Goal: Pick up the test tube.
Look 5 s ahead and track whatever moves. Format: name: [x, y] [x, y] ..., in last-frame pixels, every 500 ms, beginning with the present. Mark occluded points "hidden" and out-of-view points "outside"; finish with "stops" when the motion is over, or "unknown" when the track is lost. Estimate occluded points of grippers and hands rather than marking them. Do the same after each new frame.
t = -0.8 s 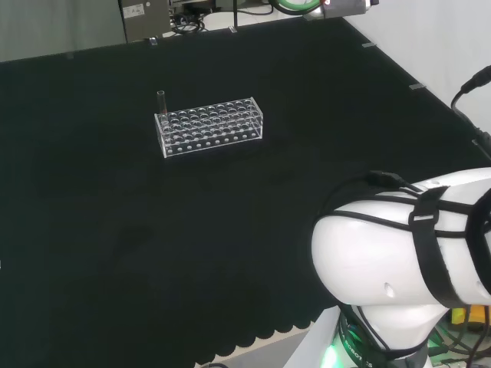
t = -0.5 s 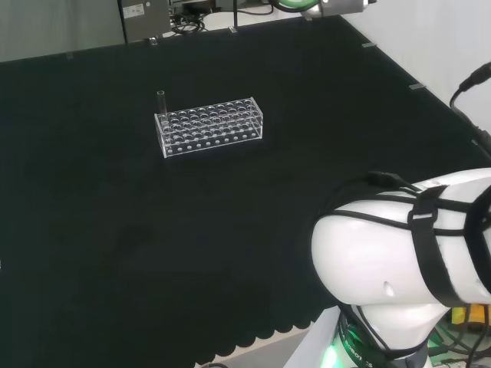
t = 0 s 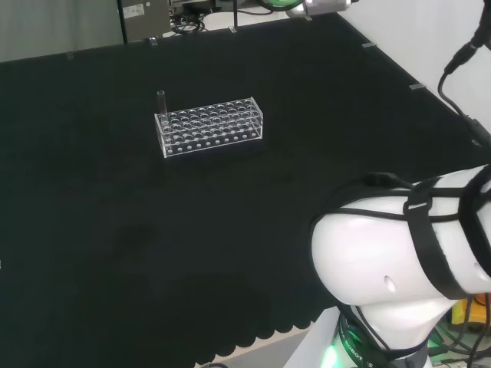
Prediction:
robot's hand: outside outside outside [162, 4] [156, 36] [148, 59] [152, 76] [158, 87] [163, 97] [160, 97] [159, 102]

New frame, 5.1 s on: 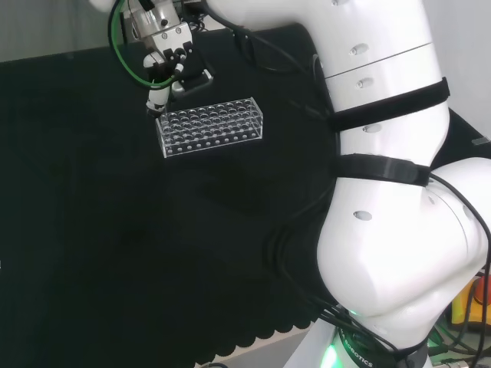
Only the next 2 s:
clear glass test tube: [163, 113] [163, 113] [164, 117] [168, 95] [170, 83]
robot's hand: [159, 102] [155, 102] [150, 103] [145, 77] [149, 48]

